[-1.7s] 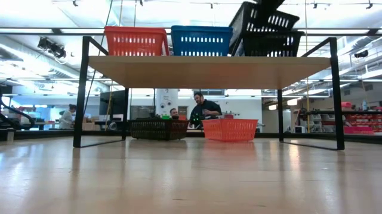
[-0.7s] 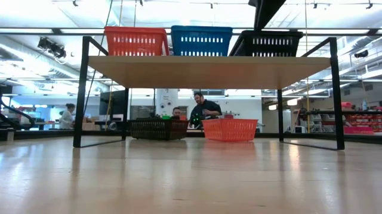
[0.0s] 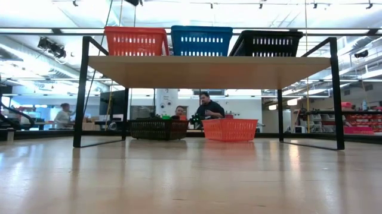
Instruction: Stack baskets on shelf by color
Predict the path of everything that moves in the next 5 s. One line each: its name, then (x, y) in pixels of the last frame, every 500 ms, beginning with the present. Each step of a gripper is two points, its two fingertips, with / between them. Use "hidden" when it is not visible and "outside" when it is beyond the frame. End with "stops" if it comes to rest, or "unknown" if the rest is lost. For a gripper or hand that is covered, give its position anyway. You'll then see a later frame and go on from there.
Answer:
black plastic basket: (159, 129) (159, 129) (159, 129) (159, 129) (159, 129) (159, 129) (159, 129) (159, 129) (158, 129) (157, 128) (168, 108)
robot's left gripper: (138, 5)/(139, 1) (146, 39)/(151, 35) (135, 83)/(140, 81) (141, 99)/(146, 95) (139, 115)/(145, 112) (142, 118)/(147, 114) (142, 121)/(147, 118) (142, 122)/(147, 120) (140, 132)/(145, 131) (144, 130)/(144, 130) (155, 110)/(155, 110)
robot's right gripper: outside/(263, 2) outside outside outside outside outside outside outside outside outside outside

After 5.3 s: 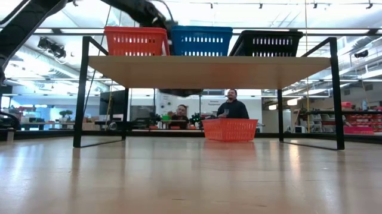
black plastic basket: (181, 83) (186, 53) (201, 21) (211, 8) (217, 4) (218, 4) (218, 5) (219, 5) (220, 4) (220, 3) (228, 4)
robot's left gripper: (171, 84)/(171, 84) (180, 52)/(180, 52) (193, 24)/(193, 24) (206, 7)/(206, 7) (208, 3)/(208, 2) (208, 1)/(208, 1) (209, 0)/outside (209, 0)/outside outside (208, 0)/(208, 0) outside
robot's right gripper: outside outside outside outside outside outside outside (230, 0)/outside (237, 4)/(231, 3) (244, 6)/(237, 5) (239, 9)/(239, 9)

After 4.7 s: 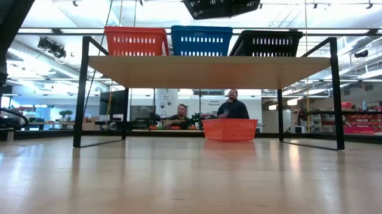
black plastic basket: (221, 2) (233, 5) (246, 11) (258, 17) (258, 19) (257, 20) (257, 26) (262, 33) (271, 38) (272, 41) (276, 42)
robot's right gripper: (242, 9)/(237, 8) (241, 10)/(240, 10) (253, 24)/(253, 24) (263, 9)/(263, 10) (261, 17)/(261, 17) (258, 19)/(258, 19) (255, 30)/(255, 30) (258, 35)/(258, 35) (265, 26)/(264, 30) (278, 36)/(273, 41) (297, 43)/(291, 46)

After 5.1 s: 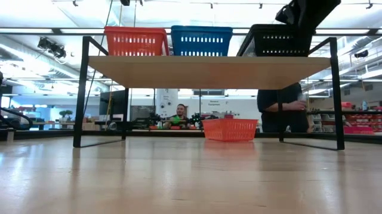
robot's right gripper: (297, 44)/(293, 47) (294, 43)/(290, 45) (287, 30)/(281, 36) outside outside outside outside outside outside outside outside

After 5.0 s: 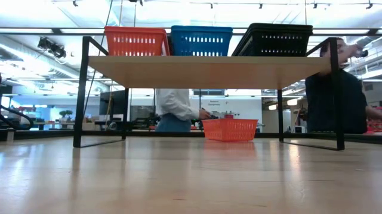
blue plastic basket: hidden (345, 8) (232, 3) (210, 16) (203, 27) (202, 39) stops
robot's right gripper: outside outside outside (205, 21)/(205, 21) (197, 30)/(197, 31) (198, 22)/(198, 29) (198, 25)/(198, 31) (196, 27)/(197, 35) (198, 17)/(198, 25) (197, 38)/(198, 38) (197, 41)/(197, 43)

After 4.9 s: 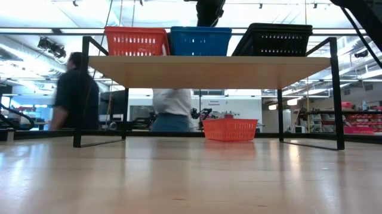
blue plastic basket: (201, 42) (200, 42) (199, 40) (201, 39) (201, 39) (198, 39) (195, 39) stops
blue plastic basket: (201, 43) (200, 43) (199, 42) (201, 42) (201, 43) (198, 43) (195, 43) stops
robot's right gripper: (196, 41)/(197, 43) (197, 44)/(197, 44) (199, 44)/(199, 45) (194, 33)/(194, 33) (195, 46)/(195, 48) (204, 38)/(204, 40) (217, 64)/(222, 66) (222, 92)/(228, 95) (226, 105)/(233, 107) (229, 118)/(236, 119) (229, 118)/(234, 119)

